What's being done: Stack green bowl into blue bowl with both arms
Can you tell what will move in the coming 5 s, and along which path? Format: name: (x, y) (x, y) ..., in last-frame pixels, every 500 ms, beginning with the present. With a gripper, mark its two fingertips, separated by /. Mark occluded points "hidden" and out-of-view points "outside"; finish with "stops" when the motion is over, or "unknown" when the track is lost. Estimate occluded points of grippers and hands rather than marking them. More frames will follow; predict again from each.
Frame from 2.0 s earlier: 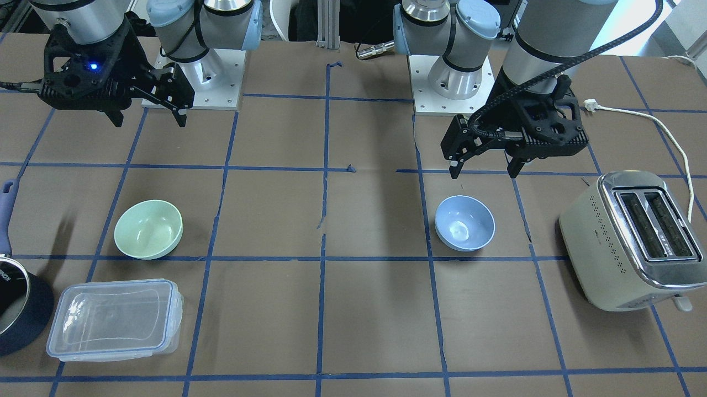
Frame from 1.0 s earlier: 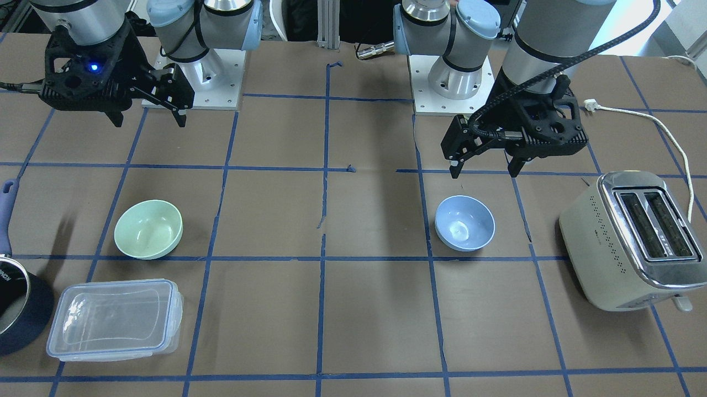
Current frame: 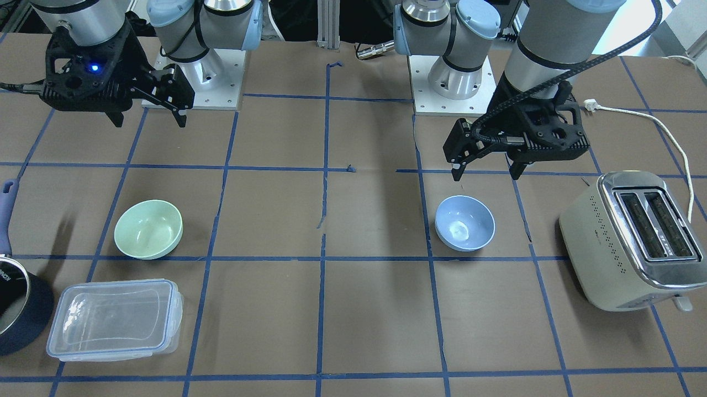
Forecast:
blue bowl: (464, 223) (464, 223) (464, 223) (464, 223) (464, 223) (431, 231) (394, 238) (353, 239) (316, 241) stops
robot's left gripper: (512, 173)/(458, 175) (531, 189)/(480, 187) (520, 214)/(480, 213) (508, 222)/(473, 221) (493, 221)/(475, 220) (468, 222)/(467, 222) (417, 238)/(415, 238) (355, 239)/(353, 239) (346, 235)/(344, 235) (361, 240)/(338, 241) (429, 226)/(383, 225)
robot's right gripper: (182, 123)/(124, 123) (182, 123)/(124, 123) (179, 126)/(122, 125) (120, 157)/(67, 149) (108, 202)/(62, 193) (129, 230)/(86, 225) (139, 240)/(100, 235) (144, 239)/(112, 235) (131, 236)/(127, 236) (119, 234)/(117, 233) (108, 231)/(106, 231)

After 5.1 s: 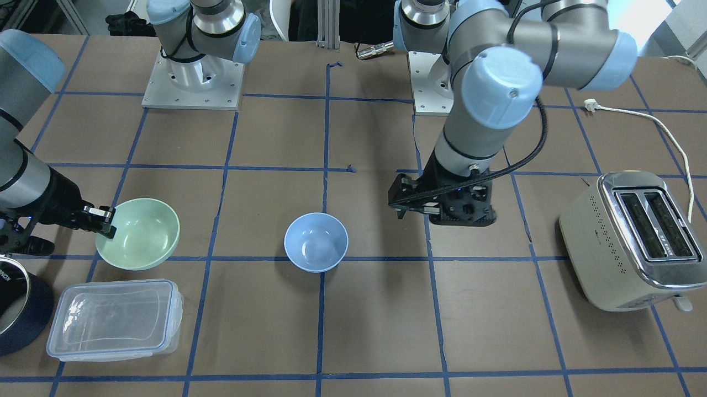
green bowl: (138, 234) (209, 242) (276, 239) (303, 238) (309, 237) (315, 236) stops
robot's left gripper: (450, 215)/(402, 213) (507, 160)/(455, 156) (517, 152)/(463, 150) stops
robot's right gripper: (114, 233)/(112, 233) (185, 242)/(183, 242) (257, 240)/(255, 239) (275, 232)/(273, 232) (278, 230)/(275, 230) (288, 234)/(286, 234) (297, 236)/(273, 235) (259, 224)/(214, 218) (196, 187)/(145, 174) (202, 140)/(147, 133) (207, 124)/(152, 121)

